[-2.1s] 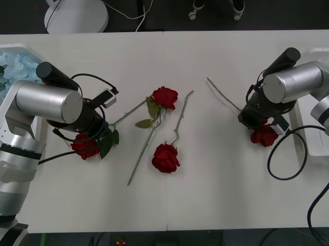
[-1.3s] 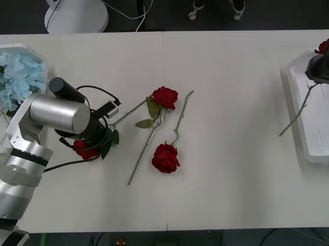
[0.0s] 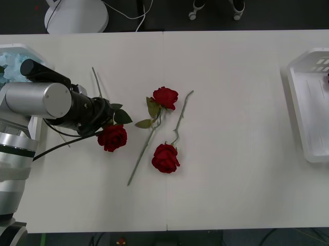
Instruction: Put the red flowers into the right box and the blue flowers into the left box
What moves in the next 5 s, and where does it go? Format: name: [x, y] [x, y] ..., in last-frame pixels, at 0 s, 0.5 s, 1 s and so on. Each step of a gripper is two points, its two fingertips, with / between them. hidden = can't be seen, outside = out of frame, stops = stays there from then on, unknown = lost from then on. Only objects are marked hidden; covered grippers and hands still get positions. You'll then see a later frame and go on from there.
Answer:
red rose with dark green leaves: [108, 115] [101, 104] [106, 108] [109, 110] [109, 110] [109, 110] [109, 110] [110, 109] [111, 107] [104, 99] [95, 77]
robot's left gripper: [109, 122]/[109, 122] [112, 110]/[112, 111] [115, 96]/[105, 118] [113, 102]/[88, 108] [99, 114]/[80, 94] [91, 118]/[86, 92] [99, 124]/[93, 100] [116, 123]/[111, 99] [114, 114]/[114, 110] [110, 107]/[110, 107] [102, 85]/[102, 85]
robot's right gripper: outside outside [292, 59]/[316, 79] [262, 63]/[262, 93] [244, 93]/[228, 118] [217, 106]/[199, 127] [198, 106]/[179, 125] [189, 112]/[169, 132] [189, 117]/[168, 136] [189, 120]/[168, 135] [188, 122]/[167, 138]

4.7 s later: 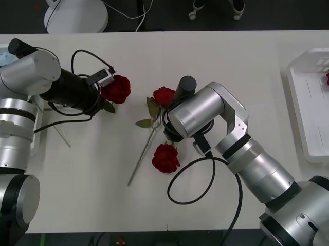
red rose with dark green leaves: [99, 94] [93, 65] [85, 51] [75, 50] [68, 51] [71, 52] [82, 55] [98, 61] [131, 63] [152, 61] [164, 61]
red rose with bent stem: [173, 137] [173, 137] [173, 137] [173, 137] [177, 139] [201, 137] [247, 116] [293, 82] hidden hidden hidden
robot's left gripper: [104, 102]/[104, 101] [98, 70]/[98, 70] [91, 55]/[91, 55] [80, 58]/[80, 58] [79, 56]/[79, 56] [80, 56]/[80, 56] [94, 62]/[94, 62] [104, 56]/[104, 56] [135, 57]/[135, 57] [157, 54]/[157, 54] [173, 48]/[173, 48]
robot's right gripper: [189, 120]/[168, 136] [186, 124]/[165, 140] [184, 126]/[163, 142] [181, 127]/[169, 136] [177, 134]/[177, 134] [195, 136]/[195, 136] [229, 115]/[229, 115] [301, 69]/[302, 69] outside outside outside

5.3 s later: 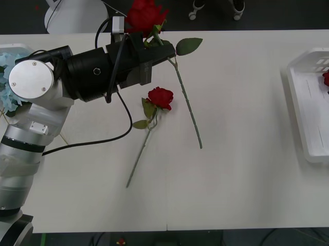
red rose with dark green leaves: [166, 61] [166, 61] [166, 61] [166, 61] [166, 61] [166, 61] [169, 64] [207, 67] [309, 50] hidden hidden
robot's left gripper: [173, 48]/[173, 49] [173, 48]/[173, 49] [173, 48]/[173, 49] [173, 48]/[173, 49] [173, 48]/[173, 49] [173, 49]/[173, 49] [174, 45]/[170, 63] [108, 58]/[106, 79] [110, 113]/[94, 103] [141, 133]/[121, 117] [168, 131]/[145, 120]
robot's right gripper: outside [298, 81]/[308, 77] [272, 110]/[275, 98] [221, 128]/[227, 116] [191, 136]/[198, 126] [192, 131]/[192, 131] [192, 131]/[192, 131] [230, 122]/[230, 122] outside outside outside

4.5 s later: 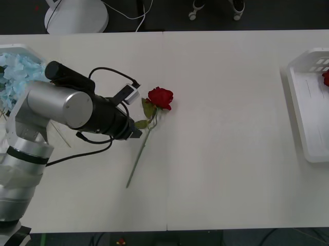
red rose with dark green leaves: hidden hidden [324, 81] [316, 89] [316, 88] [316, 88] hidden hidden hidden hidden hidden
red rose with olive leaves: [150, 129] [150, 129] [150, 129] [151, 130] [152, 131] [153, 130] [154, 129] [153, 129] [152, 128] [152, 126] [154, 109]
robot's left gripper: [141, 133]/[121, 117] [168, 131]/[145, 120] [166, 125]/[146, 116] [160, 124]/[150, 120] [154, 121]/[154, 121] [160, 124]/[150, 119] [168, 127]/[145, 116] [168, 129]/[146, 119] [157, 124]/[152, 122] [153, 120]/[153, 120] [166, 96]/[165, 96]
robot's right gripper: outside outside outside outside [321, 98]/outside [281, 94]/[288, 72] [275, 101]/[280, 80] [270, 104]/[273, 80] [266, 107]/[269, 77] stops

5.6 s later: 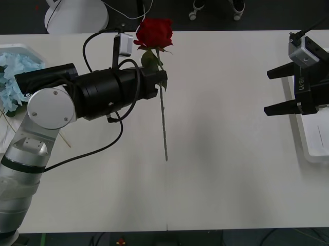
red rose with olive leaves: [157, 78] [165, 59] [187, 58] [193, 57] [193, 57] [193, 58] [192, 59] [191, 60] hidden hidden hidden
robot's left gripper: [165, 73]/[165, 73] [171, 52]/[171, 52] [192, 47]/[192, 47] [198, 46]/[197, 47] [197, 47]/[197, 47] [197, 47]/[197, 47] [201, 44]/[194, 50] [175, 56]/[162, 66] [123, 88]/[111, 81] [111, 117]/[106, 92] [111, 123]/[108, 93]
robot's right gripper: [266, 108]/[268, 76] [274, 105]/[274, 74] [279, 122]/[276, 103] [242, 134]/[242, 117] [217, 139]/[220, 127] [214, 132]/[214, 132] [214, 132]/[214, 132] [225, 126]/[225, 126] [325, 102]/[325, 102] outside outside

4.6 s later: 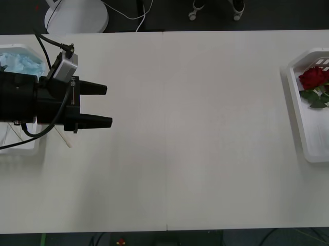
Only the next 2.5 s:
robot's left gripper: [110, 120]/[106, 92] [111, 123]/[108, 93] [113, 126]/[110, 95] [113, 127]/[111, 96] [116, 127]/[113, 96] [123, 129]/[120, 99]
robot's right gripper: outside outside outside outside [271, 87]/[275, 55] [244, 92]/[241, 59]

